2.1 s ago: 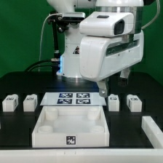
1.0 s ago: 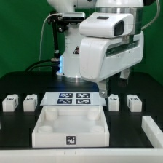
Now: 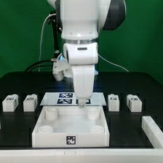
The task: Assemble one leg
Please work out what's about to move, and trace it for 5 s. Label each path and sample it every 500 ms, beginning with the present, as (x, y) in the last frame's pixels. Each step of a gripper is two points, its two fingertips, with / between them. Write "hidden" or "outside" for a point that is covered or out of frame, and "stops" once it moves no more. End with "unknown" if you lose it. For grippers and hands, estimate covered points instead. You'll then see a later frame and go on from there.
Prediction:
white square tabletop: (71, 126) (71, 126) (72, 127) (73, 129) (84, 131) (106, 134) (115, 136) stops
gripper: (81, 106)/(79, 96) (73, 119)/(72, 107) (72, 116)/(72, 109) (72, 113)/(72, 112) (73, 114)/(72, 112) (105, 119)/(105, 118) (109, 120)/(109, 119) (110, 125)/(107, 115) (110, 126)/(107, 114) (109, 121)/(108, 109) (117, 110)/(127, 100)

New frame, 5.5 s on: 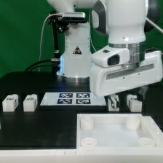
white table leg with markers: (134, 103) (134, 103) (134, 103) (134, 103) (134, 103) (134, 103) (135, 103) (135, 94) (136, 85) (136, 77) (132, 78)
gripper: (118, 108)/(137, 102) (126, 102)/(150, 99) (125, 100)/(149, 98) (124, 96)/(147, 95) (126, 100)/(149, 99) (126, 104)/(148, 103) (131, 104)/(143, 103) (132, 104)/(142, 103) (130, 94)/(141, 93) (131, 74)/(143, 73) (128, 77)/(140, 75)

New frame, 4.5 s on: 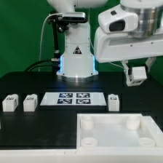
white table leg with markers: (136, 77) (132, 78) (133, 73) (137, 79) (142, 87) (145, 98) (142, 114) (148, 119) (148, 122) (147, 123) (147, 123)
gripper: (131, 74)/(143, 73) (128, 77)/(140, 75) (126, 63)/(140, 61) (125, 69)/(139, 68) (138, 83)/(153, 81) (135, 90)/(150, 89) (134, 107)/(149, 105) (139, 109)/(154, 107) (140, 115)/(154, 113) (140, 117)/(154, 114) (131, 118)/(162, 113)

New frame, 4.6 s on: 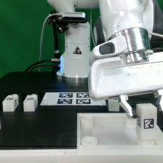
white table leg with markers: (146, 123) (147, 124) (147, 124) (147, 124) (147, 124) (147, 124) (146, 124) (145, 124) (147, 126) (148, 126) (148, 126)
gripper: (138, 117)/(155, 114) (131, 118)/(162, 113) (131, 117)/(162, 112) (133, 114)/outside (129, 115)/(161, 108) (129, 123)/(162, 116) (136, 121)/(156, 118) (139, 121)/(155, 122) (140, 120)/(149, 124) (143, 119)/(150, 125) (137, 117)/outside

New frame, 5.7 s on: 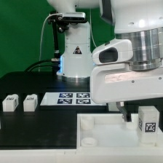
gripper: (132, 121)/outside (141, 119)/(158, 120) (142, 118)/(153, 123) (146, 117)/(153, 123) (135, 117)/outside (130, 120)/outside (134, 120)/(162, 119) (140, 118)/(154, 121) (144, 118)/(150, 123) (137, 116)/(162, 124) (131, 118)/outside

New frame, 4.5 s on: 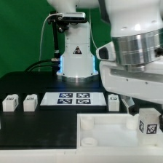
white square tabletop: (115, 136) (115, 136) (115, 136) (115, 136) (115, 136) (115, 136) (115, 136) (115, 136) (115, 136) (115, 136) (115, 131)
gripper: (137, 116)/(162, 124) (131, 118)/outside (132, 123)/outside (140, 120)/(156, 120) (143, 119)/(154, 123) (149, 118)/(155, 125) (137, 119)/outside (131, 123)/outside (137, 123)/(161, 122) (141, 121)/(155, 125) (149, 119)/(153, 126)

